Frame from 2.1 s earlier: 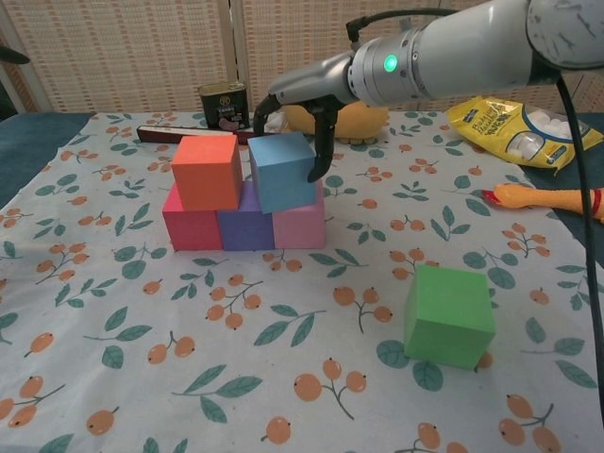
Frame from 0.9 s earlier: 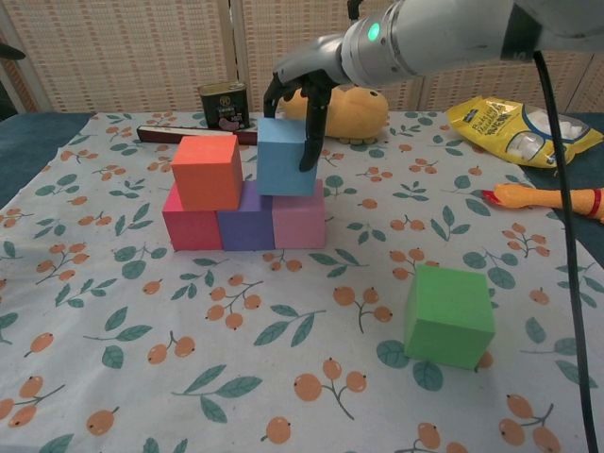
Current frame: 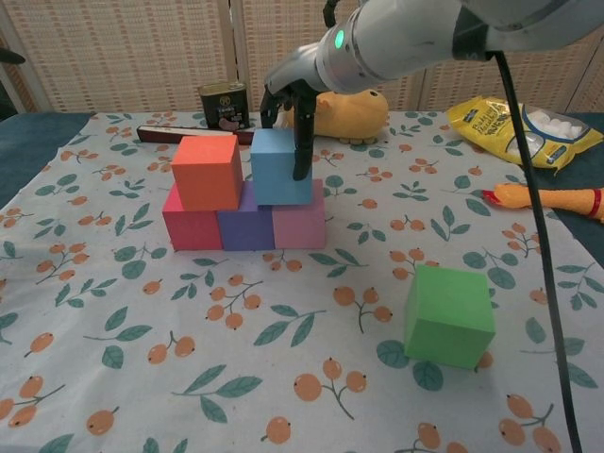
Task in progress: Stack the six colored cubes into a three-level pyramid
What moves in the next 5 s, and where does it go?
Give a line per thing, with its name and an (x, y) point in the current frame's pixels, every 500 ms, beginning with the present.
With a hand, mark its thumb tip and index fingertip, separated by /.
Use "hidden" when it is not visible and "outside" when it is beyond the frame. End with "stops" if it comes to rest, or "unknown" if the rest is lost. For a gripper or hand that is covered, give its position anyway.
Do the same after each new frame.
light blue cube: (282, 167) (277, 170) (273, 171) (270, 171) stops
right robot hand: (298, 179)/(265, 129) (293, 182)/(261, 132) (289, 183)/(259, 133) (285, 184)/(256, 133) (283, 183)/(255, 134) (288, 183)/(260, 135) (288, 182)/(262, 134) (286, 182)/(261, 134) (285, 182)/(260, 134) (283, 183)/(260, 134) (282, 184)/(253, 131)
left robot hand: (0, 159)/(25, 60) (0, 160)/(20, 62) (0, 161)/(19, 63) (0, 164)/(19, 66) (0, 167)/(18, 69) stops

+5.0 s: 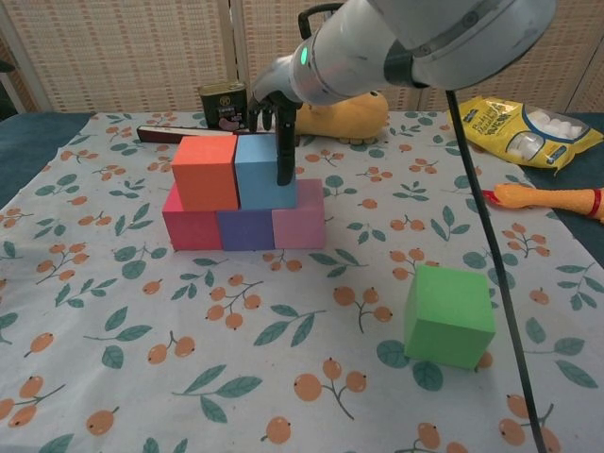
green cube: (448, 316) (448, 316) (448, 316) (448, 316) (448, 316) (448, 316) (447, 314) (437, 287) (415, 191) (356, 113) (264, 89)
right robot hand: (282, 184)/(253, 131) (299, 155)/(263, 90) (371, 136)/(323, 59) (470, 190)/(399, 95) (511, 287)/(422, 176) (504, 342)/(414, 227) (482, 354)/(398, 247) (453, 314)/(391, 233) (435, 210)/(370, 141) (376, 125)/(311, 68) (280, 97)/(222, 51)
left robot hand: (0, 167)/(14, 69) (0, 173)/(26, 76) (0, 165)/(31, 68) (0, 165)/(25, 67) (0, 163)/(24, 64) (0, 165)/(26, 67) (0, 169)/(29, 72) (0, 170)/(28, 74) (1, 169)/(32, 75) (1, 172)/(31, 78) (0, 176)/(28, 83)

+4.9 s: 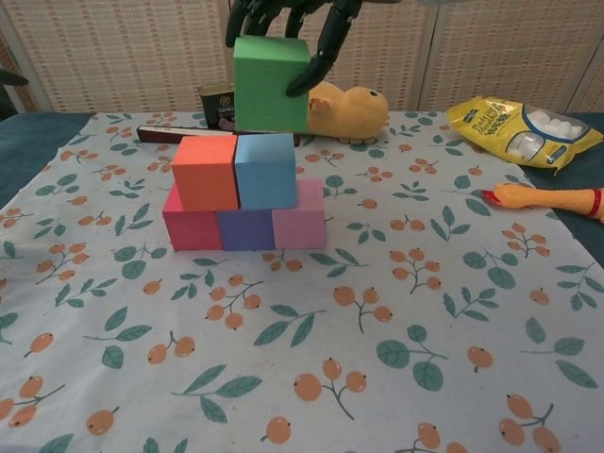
green cube: (272, 85) (232, 104) (224, 110) (224, 115) (224, 118) stops
right robot hand: (288, 93)/(229, 46) (248, 113)/(193, 71) (237, 119)/(185, 73) (235, 124)/(184, 75) (234, 127)/(183, 77) (236, 126)/(185, 75) (237, 130)/(184, 75) (237, 130)/(181, 66) (240, 130)/(182, 63) (237, 129)/(181, 68) (235, 130)/(183, 76)
left robot hand: (0, 176)/(27, 81) (0, 180)/(32, 90) (0, 180)/(35, 89) (0, 181)/(34, 90) (0, 182)/(34, 92) (0, 182)/(35, 92) stops

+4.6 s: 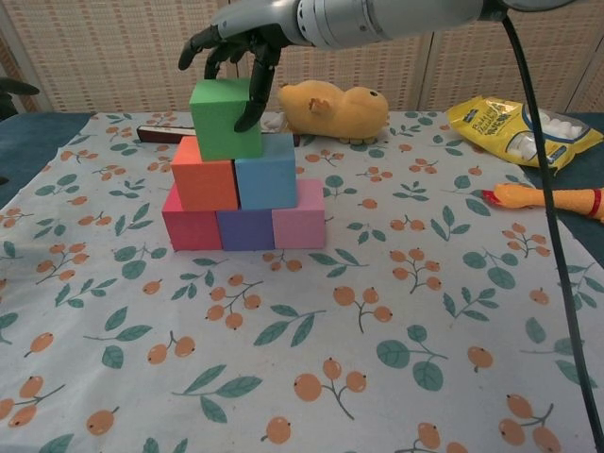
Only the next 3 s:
right robot hand: (237, 129)/(181, 69) (234, 130)/(184, 78) (232, 130)/(185, 83) (232, 132)/(181, 74) (235, 132)/(179, 65) (237, 122)/(180, 51) (352, 58)/(297, 10)

